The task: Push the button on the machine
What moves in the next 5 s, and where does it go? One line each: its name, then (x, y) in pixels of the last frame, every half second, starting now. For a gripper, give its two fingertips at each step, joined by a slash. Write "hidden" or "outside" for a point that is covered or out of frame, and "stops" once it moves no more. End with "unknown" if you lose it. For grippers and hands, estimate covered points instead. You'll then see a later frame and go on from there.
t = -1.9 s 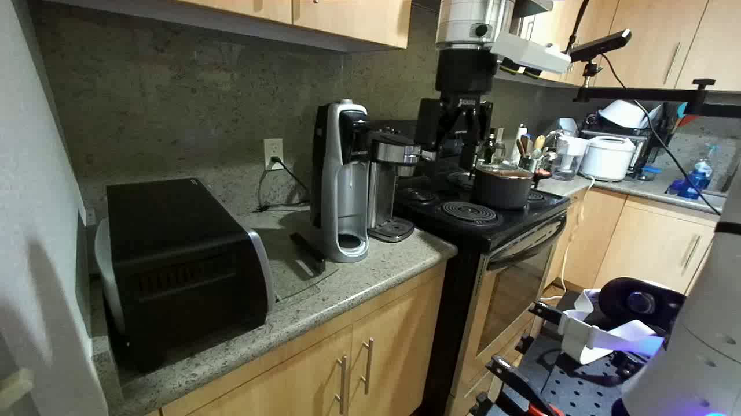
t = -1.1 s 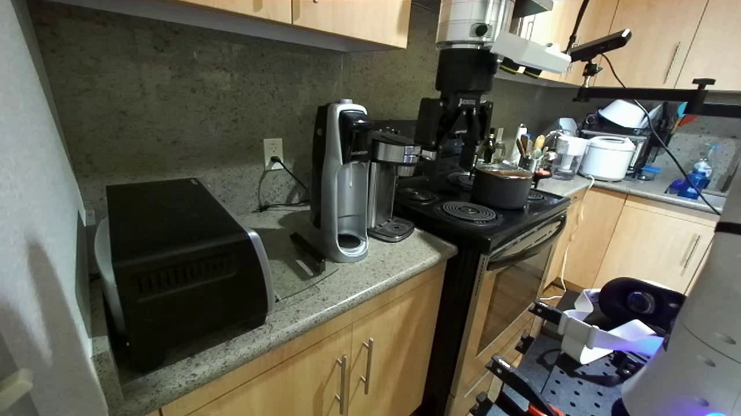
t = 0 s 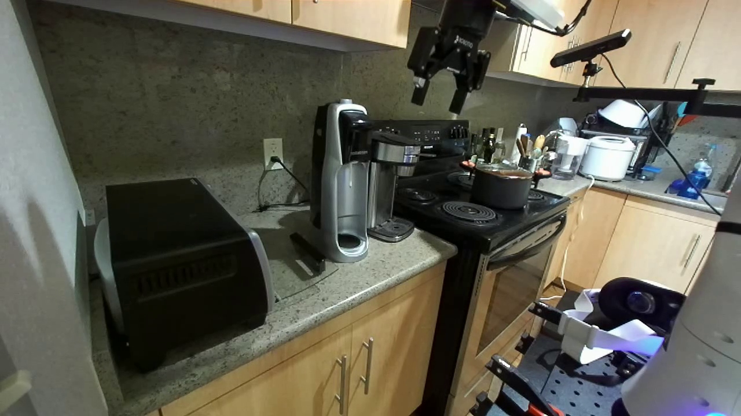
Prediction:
gripper: (451, 113)/(417, 105) (448, 79)/(413, 67) (446, 52)/(412, 38) (445, 48)/(411, 35) (442, 52)/(408, 39) (431, 60)/(397, 49) (415, 56)/(382, 44) (402, 63)/(369, 53) (388, 64)/(360, 55) (374, 71)/(364, 69) (371, 82)/(370, 82)

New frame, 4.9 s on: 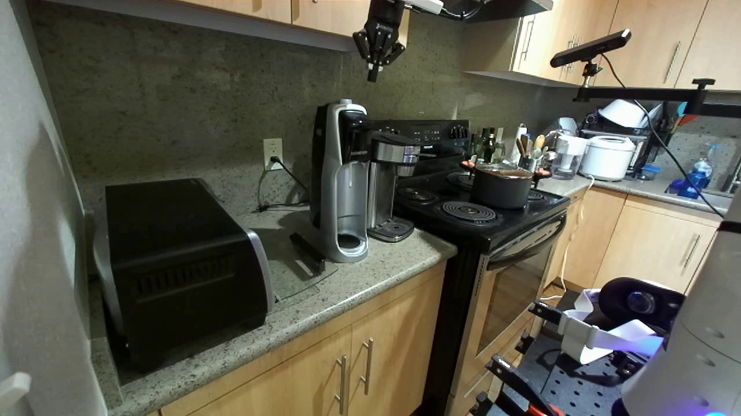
gripper: (371, 81)/(370, 81) (368, 82)/(367, 82) (358, 72)/(358, 72) (355, 69)/(355, 69) (355, 70)/(354, 70) (352, 74)/(352, 74) (351, 79)/(350, 79) (352, 84)/(351, 84) (353, 88)/(353, 88) (352, 93)/(351, 93) (350, 97)/(350, 97)

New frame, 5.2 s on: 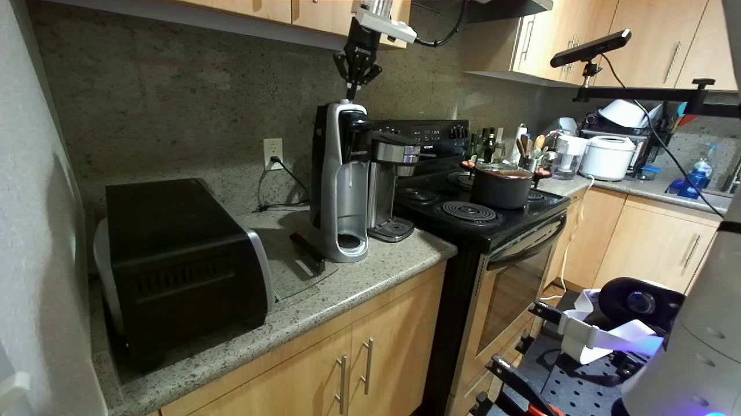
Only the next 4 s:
gripper: (350, 99)/(349, 99) (350, 99)/(349, 99) (350, 100)/(349, 100) (350, 101)/(349, 101) (350, 102)/(350, 102) (350, 102)/(350, 102) (349, 95)/(348, 95) (350, 75)/(349, 75) (360, 68)/(347, 64)

